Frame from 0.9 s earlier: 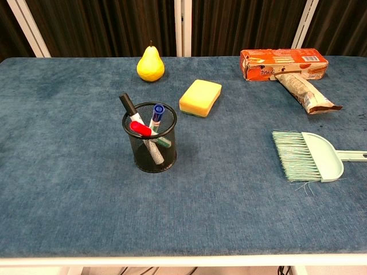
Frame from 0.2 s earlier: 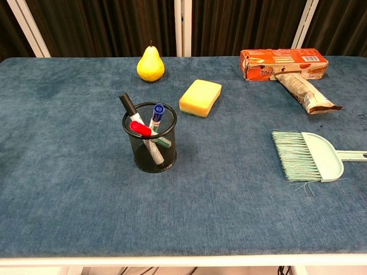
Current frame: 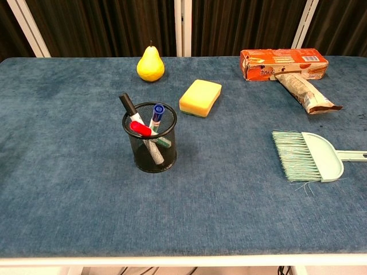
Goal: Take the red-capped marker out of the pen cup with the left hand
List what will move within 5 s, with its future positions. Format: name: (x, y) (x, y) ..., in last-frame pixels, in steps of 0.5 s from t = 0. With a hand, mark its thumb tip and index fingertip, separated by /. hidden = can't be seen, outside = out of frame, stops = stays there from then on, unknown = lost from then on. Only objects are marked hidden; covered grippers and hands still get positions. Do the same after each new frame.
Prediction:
red-capped marker: (151, 135) (151, 135) (151, 135) (151, 135) (152, 135) (153, 135) (157, 134) (160, 132) stops
blue-capped marker: (154, 125) (154, 125) (154, 125) (155, 126) (157, 126) (162, 126) (162, 126) (163, 125) (161, 126) (157, 126) (153, 126)
left robot hand: outside outside (49, 107)/(92, 41) (114, 125)/(158, 72) (133, 125)/(172, 88) (135, 125)/(171, 94) (144, 125)/(176, 98) (154, 131)/(182, 104) (160, 134)/(181, 112) (161, 134)/(172, 118) (159, 133)/(167, 121)

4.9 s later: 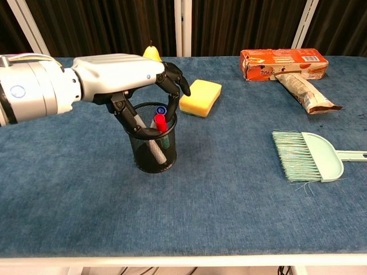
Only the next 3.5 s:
red-capped marker: (163, 131) (162, 131) (156, 111) (136, 70) (87, 26) (46, 46) (70, 96) (87, 116)
blue-capped marker: (154, 126) (153, 127) (151, 123) (147, 118) (143, 114) stops
left robot hand: (159, 133)/(167, 121) (159, 133)/(165, 121) (151, 111)/(157, 97) (129, 68)/(134, 52) (81, 23)/(82, 5) (44, 44)/(43, 30) (41, 79)/(45, 54) outside

